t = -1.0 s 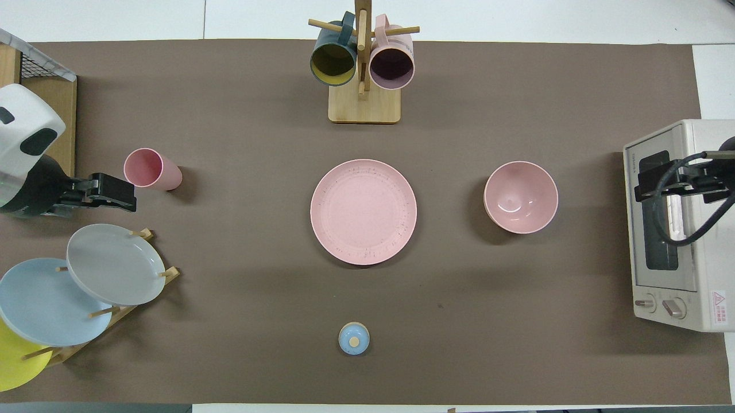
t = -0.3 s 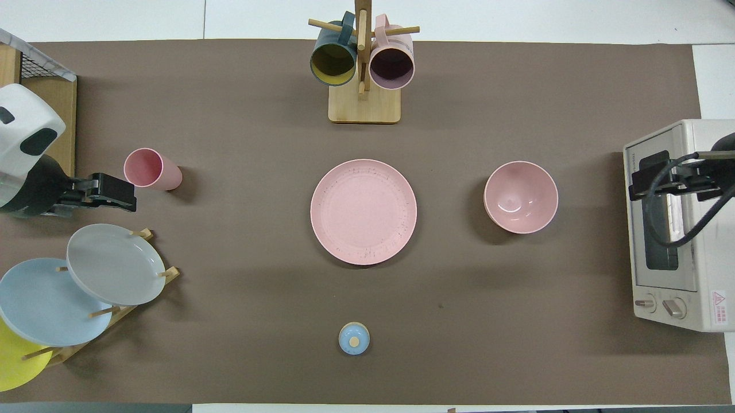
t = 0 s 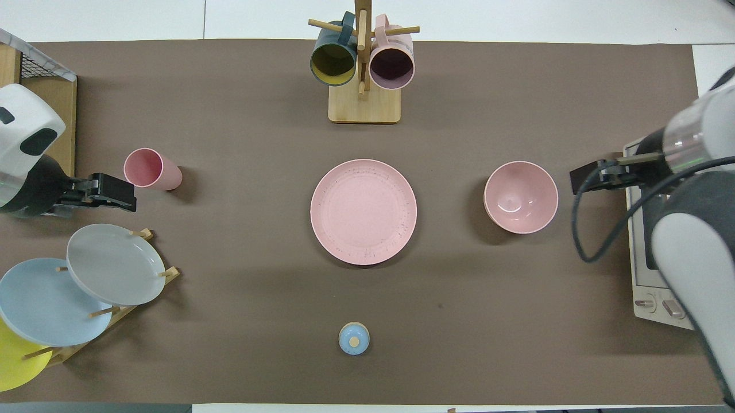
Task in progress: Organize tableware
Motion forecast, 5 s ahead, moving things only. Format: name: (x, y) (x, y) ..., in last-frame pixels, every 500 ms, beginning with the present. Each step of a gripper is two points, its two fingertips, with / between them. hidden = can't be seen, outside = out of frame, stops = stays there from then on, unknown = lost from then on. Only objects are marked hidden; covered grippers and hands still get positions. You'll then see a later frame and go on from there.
pink bowl: (521, 197) hidden hidden hidden (405, 190) (371, 196) (372, 200) hidden (356, 211) stops
robot's left gripper: (128, 203)/(67, 208) (128, 203)/(67, 208) (128, 203)/(67, 208) (128, 203)/(67, 208) (128, 202)/(66, 208) (119, 189)/(59, 197) (123, 178)/(67, 187) (174, 161)/(129, 168) (179, 160)/(137, 167) (179, 171)/(156, 175) (166, 168)/(163, 168)
robot's right gripper: (575, 175)/(519, 180) (507, 180)/(464, 183) (494, 199)/(465, 201) (479, 198)/(478, 199) (386, 196)/(384, 196) (333, 192)/(331, 192) (331, 206)/(329, 206) (334, 208)/(321, 207) (393, 162)/(351, 154) (565, 143)/(508, 133) (669, 178)/(602, 177)

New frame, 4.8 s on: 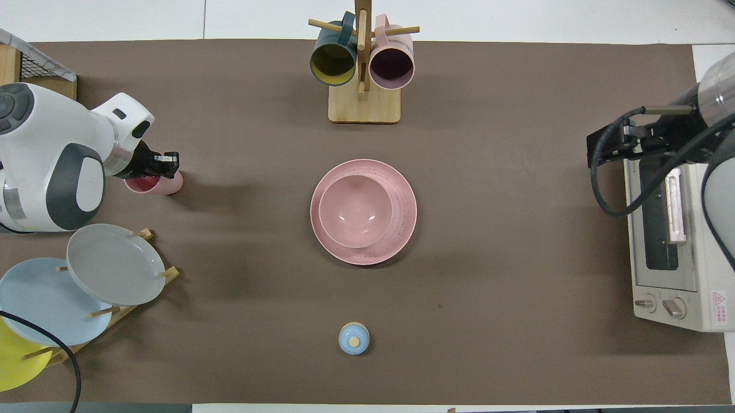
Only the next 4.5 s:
pink cup: (153, 173) (157, 170) (275, 189) (351, 202) (349, 203) (356, 206) stops
robot's left gripper: (167, 171)/(165, 171) (177, 149)/(174, 150) (330, 173)/(327, 174) (365, 189)/(363, 190) (364, 194)/(362, 195) (367, 193)/(359, 197) (373, 178)/(332, 197) (275, 144)/(226, 168) (151, 158)/(93, 170) (132, 184)/(70, 193)
robot's right gripper: (657, 163)/(590, 160) (689, 195)/(627, 192) (699, 196)/(638, 194) (717, 197)/(653, 195) (717, 197)/(654, 195) (710, 200)/(647, 199) (703, 203)/(640, 204) stops

